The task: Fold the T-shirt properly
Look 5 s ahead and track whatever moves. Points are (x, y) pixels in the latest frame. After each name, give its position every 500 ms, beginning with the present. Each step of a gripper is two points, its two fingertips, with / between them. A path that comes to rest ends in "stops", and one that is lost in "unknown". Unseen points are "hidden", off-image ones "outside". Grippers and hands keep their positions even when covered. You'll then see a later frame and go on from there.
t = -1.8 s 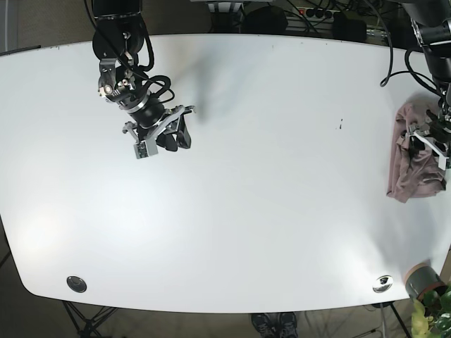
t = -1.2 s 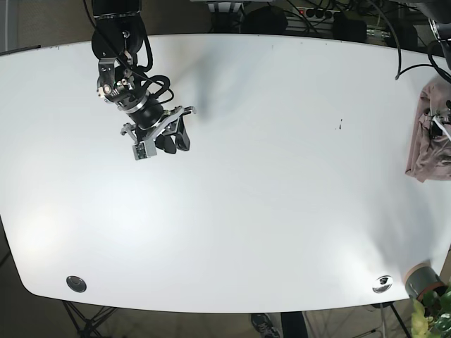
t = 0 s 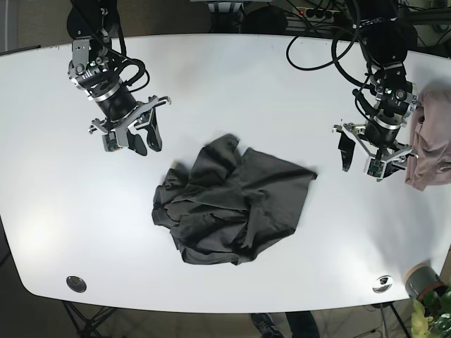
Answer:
dark grey T-shirt: (231, 202) (231, 202) (231, 202) (231, 202) (231, 202) (229, 201) (225, 199) (251, 177) (273, 169) (278, 170) (278, 170)
folded pink garment: (436, 139) (436, 139) (436, 139) (436, 139) (438, 148) (442, 179) (447, 215) hidden hidden hidden hidden
robot's left gripper: (377, 180)/(348, 171) (376, 173)/(347, 166) (366, 166)/(337, 160) (320, 170)/(291, 160) (258, 181)/(231, 166) (229, 195)/(204, 183) (219, 171)/(216, 170) (250, 138)/(248, 136) (294, 147)/(279, 140) (298, 148)/(281, 141) (297, 136)/(280, 128)
robot's right gripper: (158, 149)/(146, 152) (157, 143)/(145, 147) (161, 200)/(142, 205) (177, 233)/(156, 237) (173, 253)/(153, 257) (153, 261)/(132, 263) (141, 257)/(121, 257) (181, 228)/(161, 236) (207, 192)/(188, 205) (233, 187)/(211, 209) (214, 198)/(189, 214)

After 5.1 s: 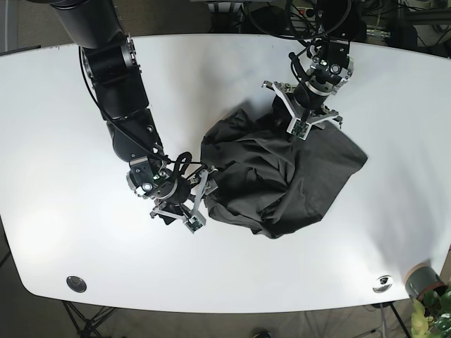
dark grey T-shirt: (278, 170) (278, 170) (278, 170) (278, 170) (271, 173) (261, 180) (243, 197) (247, 280) (243, 236) (248, 195) (251, 167)
robot's left gripper: (297, 135)/(280, 128) (296, 124)/(279, 116) (303, 119)/(286, 112) (309, 116)/(292, 109) (294, 115)/(290, 114) (323, 125)/(322, 125) (401, 199)/(399, 198) outside outside (434, 156)/(432, 156) (421, 121)/(420, 120)
robot's right gripper: (217, 196)/(193, 212) (222, 200)/(208, 208) (213, 216)/(211, 217) (214, 218)/(212, 219) (218, 218)/(216, 220) (181, 249)/(179, 250) (132, 309)/(129, 310) outside (71, 268)/(68, 268) (86, 176)/(84, 176) (89, 133)/(87, 133)

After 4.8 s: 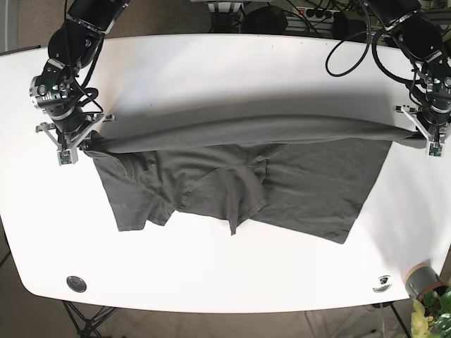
dark grey T-shirt: (250, 171) (252, 160) (253, 148) (256, 143) stops
robot's left gripper: (426, 135)/(425, 135) (419, 111)/(418, 110) (417, 92)/(416, 92) (421, 90)/(420, 90) (421, 91)/(420, 90) (421, 91)/(420, 91) (432, 98)/(413, 95) (435, 115)/(415, 113) (431, 139)/(410, 137) (425, 148)/(404, 145) (413, 170)/(392, 166)
robot's right gripper: (88, 146)/(85, 146) (91, 119)/(89, 119) (96, 98)/(93, 98) (108, 92)/(96, 94) (115, 103)/(94, 106) (113, 125)/(92, 128) (110, 130)/(90, 132) (96, 128)/(77, 128) (112, 125)/(85, 124) (118, 125)/(93, 123) (112, 127)/(105, 126)

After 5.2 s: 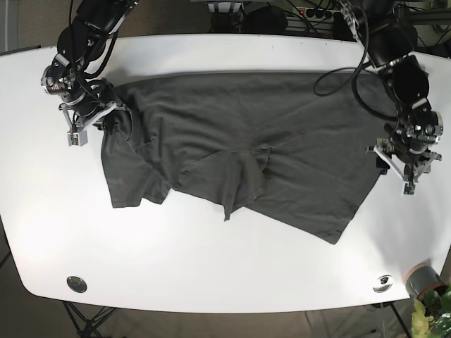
dark grey T-shirt: (257, 142) (257, 142) (257, 142) (257, 142) (257, 142) (260, 143) (263, 147) (254, 201) (271, 275) (289, 328) (256, 295)
robot's left gripper: (406, 185)/(385, 184) (381, 222)/(354, 222) (372, 216)/(347, 218) (356, 214)/(331, 215) (361, 211)/(342, 212) (353, 208)/(352, 208) (356, 230)/(355, 230) (372, 269)/(371, 269) (407, 336)/(406, 336) outside outside
robot's right gripper: (110, 126)/(108, 126) (110, 126)/(108, 126) (110, 127)/(108, 127) (112, 128)/(110, 128) (112, 128)/(110, 128) (112, 128)/(111, 128) (104, 162)/(102, 162) (79, 227)/(77, 227) (54, 305)/(52, 306) outside outside

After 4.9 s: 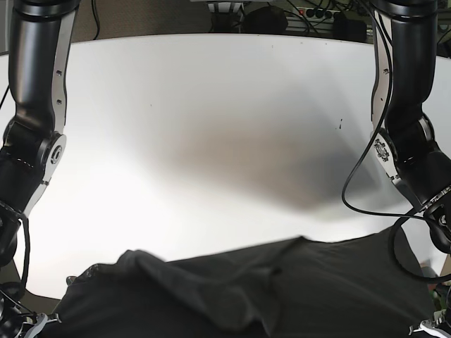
dark grey T-shirt: (257, 297) (250, 287) (246, 292) (241, 287) (239, 257) (240, 214) (242, 171) (244, 143) (247, 132) (252, 141) (254, 141)
robot's left gripper: outside outside outside outside (422, 293)/(421, 293) (407, 225)/(406, 225) (405, 145)/(404, 144) (413, 91)/(412, 91) (417, 83)/(417, 83) (425, 104)/(424, 104) (426, 112)/(425, 112)
robot's right gripper: outside outside outside outside (36, 295)/(34, 296) (52, 215)/(50, 216) (77, 143)/(75, 144) (81, 90)/(79, 91) (82, 84)/(81, 84) (89, 107)/(87, 107) (92, 108)/(90, 108)

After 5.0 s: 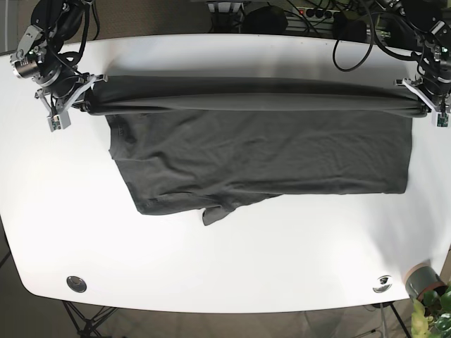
dark grey T-shirt: (254, 141) (254, 136) (254, 133) (254, 133) (254, 133) (256, 132) (253, 125) (249, 119) stops
robot's left gripper: (426, 112)/(425, 112) (434, 119)/(410, 116) (435, 107)/(411, 104) (429, 100)/(406, 98) (411, 100)/(390, 97) (406, 94)/(401, 93) (406, 81)/(402, 81) (416, 85)/(399, 81) (422, 100)/(404, 96) (405, 101)/(387, 95) (396, 87)/(379, 82)
robot's right gripper: (92, 108)/(90, 108) (103, 107)/(76, 110) (101, 92)/(73, 95) (98, 94)/(70, 99) (125, 78)/(98, 84) (116, 84)/(112, 85) (98, 68)/(96, 68) (99, 68)/(76, 71) (128, 86)/(105, 94) (138, 87)/(115, 96) (136, 89)/(125, 94)

